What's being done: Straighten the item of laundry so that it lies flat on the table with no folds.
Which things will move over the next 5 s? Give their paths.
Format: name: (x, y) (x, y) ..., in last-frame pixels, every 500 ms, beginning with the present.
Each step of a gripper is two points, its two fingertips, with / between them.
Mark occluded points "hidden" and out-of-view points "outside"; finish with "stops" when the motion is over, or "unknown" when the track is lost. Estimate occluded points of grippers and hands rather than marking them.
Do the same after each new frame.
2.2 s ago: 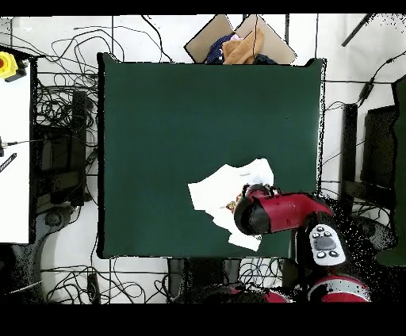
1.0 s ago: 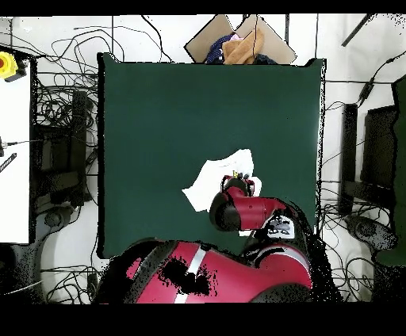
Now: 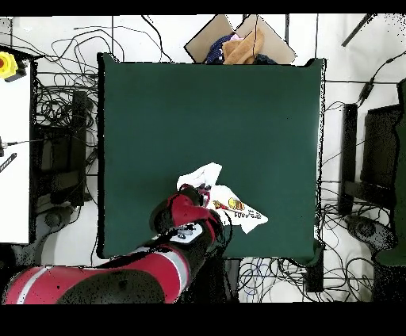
white printed T-shirt: (214, 201) (216, 200) (215, 200) (215, 200) (215, 200) (215, 200) (215, 200) (215, 200) (215, 200) (214, 201) (205, 206)
gripper: (206, 186)/(206, 186) (208, 185)/(218, 189) (220, 197)/(230, 203) (223, 198)/(233, 204) (217, 190)/(227, 194) (217, 189)/(227, 192) (211, 196)/(221, 200) (212, 196)/(222, 199) (234, 193)/(244, 195) (237, 195)/(246, 195) (211, 215)/(218, 213)

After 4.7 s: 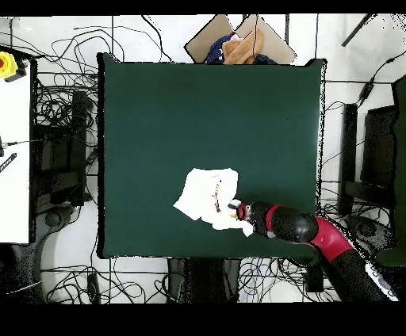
white printed T-shirt: (214, 202) (199, 209) (194, 206) stops
gripper: (228, 205)/(236, 204) (204, 216)/(211, 214) (203, 205)/(203, 205) (218, 187)/(218, 187) (228, 164)/(228, 164) (251, 176)/(253, 176) (231, 200)/(241, 201) (203, 204)/(213, 203) (199, 169)/(210, 168) (196, 177)/(207, 176) (196, 196)/(206, 195)

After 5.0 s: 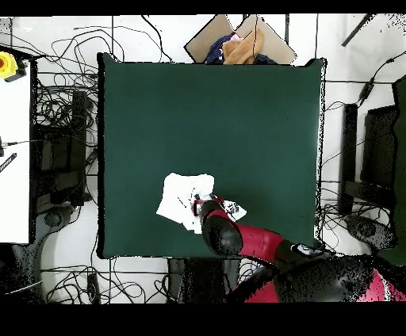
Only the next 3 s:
white printed T-shirt: (194, 204) (194, 204) (198, 204) (214, 207) (223, 206) (232, 201) (238, 196)
gripper: (196, 196)/(206, 195) (198, 196)/(206, 195) (208, 199)/(208, 199) (241, 202)/(241, 202) (249, 199)/(250, 199) (262, 192)/(263, 192) (275, 187)/(275, 187)

